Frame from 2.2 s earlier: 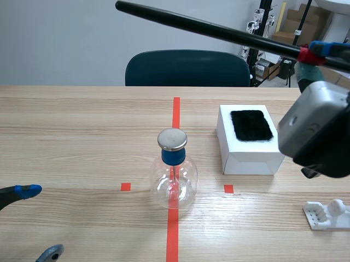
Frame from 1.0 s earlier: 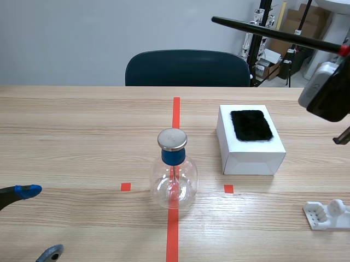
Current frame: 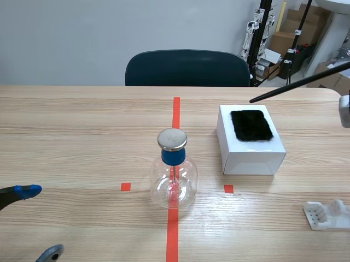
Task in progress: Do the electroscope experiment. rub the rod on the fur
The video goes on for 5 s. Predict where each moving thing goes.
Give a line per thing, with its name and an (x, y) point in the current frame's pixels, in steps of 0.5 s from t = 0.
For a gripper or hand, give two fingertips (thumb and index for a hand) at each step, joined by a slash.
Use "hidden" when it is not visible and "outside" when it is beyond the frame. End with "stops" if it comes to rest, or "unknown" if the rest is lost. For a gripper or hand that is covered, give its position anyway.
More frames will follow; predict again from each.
black rod with red tape: (325, 74) (329, 84) (323, 94) (317, 103) (313, 103) (310, 103) (308, 106) (306, 109) (309, 109) (313, 109) (317, 112)
human hand on the left: outside outside outside (8, 73)/(11, 77) (65, 60)/(67, 65) (126, 51)/(128, 57) (208, 55)/(208, 61) (290, 58)/(287, 66) (301, 46)/(295, 54) (264, 23)/(254, 31) (235, 28)/(229, 35)
human hand on the right: outside (8, 64)/(14, 65) (63, 53)/(68, 56) (118, 43)/(122, 46) (192, 47)/(194, 53) (251, 51)/(251, 58) outside outside outside outside outside
robot's right gripper: outside outside outside outside (349, 94)/(348, 89) (342, 98)/(341, 93) (338, 102)/(337, 97) (345, 102)/(344, 96) outside outside outside

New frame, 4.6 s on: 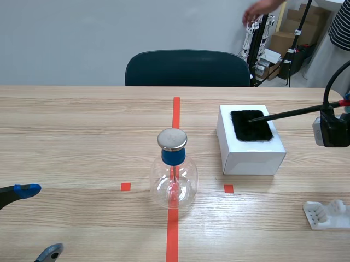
black rod with red tape: (314, 109) (317, 112) (318, 112) (309, 113) (307, 112) (314, 111) (316, 107) (308, 109) (312, 110) (319, 112) (311, 116)
human hand on the left: (256, 19)/(246, 26) (230, 31)/(225, 38) (189, 29)/(186, 35) (132, 31)/(132, 38) (91, 44)/(91, 54) (28, 61)/(33, 68) outside outside outside outside outside
human hand on the right: outside outside (318, 65)/(319, 77) (246, 52)/(249, 58) (206, 45)/(210, 53) (141, 50)/(143, 56) (94, 56)/(98, 64) (70, 63)/(74, 72) outside outside (0, 76)/(1, 82)
robot's right gripper: (348, 106)/(347, 100) outside (347, 109)/(347, 103) (339, 111)/(339, 105) (348, 108)/(348, 102) outside (346, 107)/(346, 101) (338, 108)/(338, 102) outside outside (336, 117)/(336, 111)

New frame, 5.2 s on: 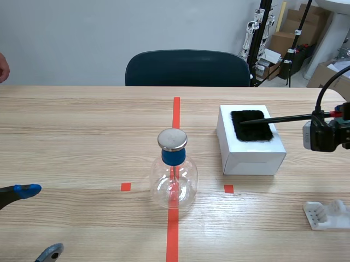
black rod with red tape: (306, 117) (333, 83) (349, 31) (330, 98) (288, 91) (259, 122) (253, 132) (252, 133) (253, 133) stops
robot's right gripper: (341, 117)/(342, 111) outside outside outside outside (317, 118)/(323, 109) (310, 124)/(315, 115) (311, 124)/(316, 115) (312, 123)/(317, 114) stops

